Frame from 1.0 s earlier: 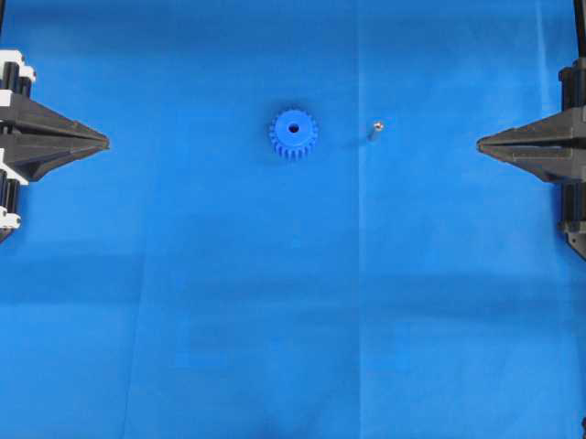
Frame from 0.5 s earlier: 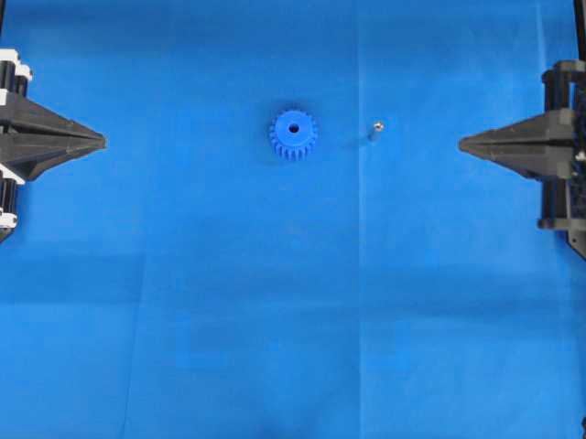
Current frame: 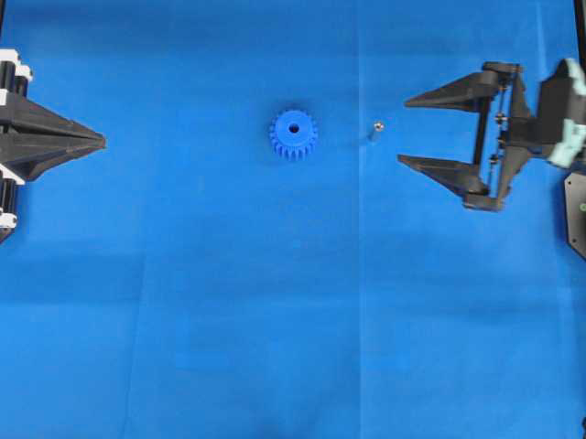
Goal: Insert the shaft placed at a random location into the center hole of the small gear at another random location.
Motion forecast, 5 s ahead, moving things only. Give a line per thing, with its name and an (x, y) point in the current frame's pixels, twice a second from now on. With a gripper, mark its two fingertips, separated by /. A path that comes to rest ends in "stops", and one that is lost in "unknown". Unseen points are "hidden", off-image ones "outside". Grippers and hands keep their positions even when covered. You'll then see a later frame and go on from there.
small metal shaft: (375, 131) (375, 131) (375, 131) (375, 131) (377, 127) (377, 124) (367, 120) (318, 115) (292, 114) (291, 120) (291, 114)
robot's right gripper: (397, 162)/(407, 104) (367, 152)/(383, 109) (363, 145)/(378, 111) (370, 130)/(372, 126) (371, 128)/(373, 124) (372, 121)/(374, 116) (366, 118)/(368, 113) (301, 113)/(303, 108) (282, 111)/(283, 106) (282, 118)/(283, 113) (281, 117)/(283, 113)

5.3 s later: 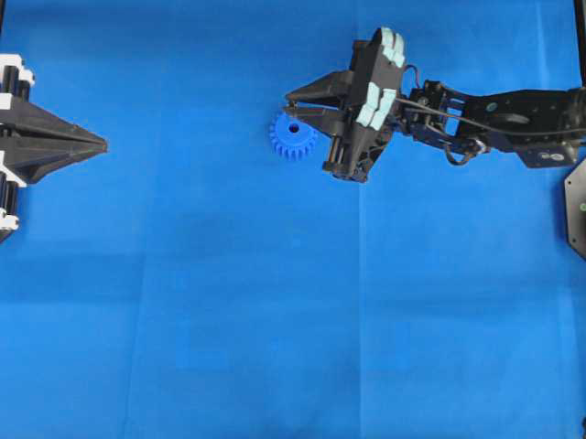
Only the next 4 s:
small metal shaft: (291, 110) (293, 114) (294, 123) (298, 128) stops
robot's right gripper: (281, 106)/(283, 101) (284, 110)/(286, 105) (284, 118)/(286, 114) (287, 126)/(289, 122) (287, 127)/(288, 123) (281, 141)/(294, 110) (276, 149)/(296, 101) (278, 133)/(298, 80) (295, 149)/(313, 95)

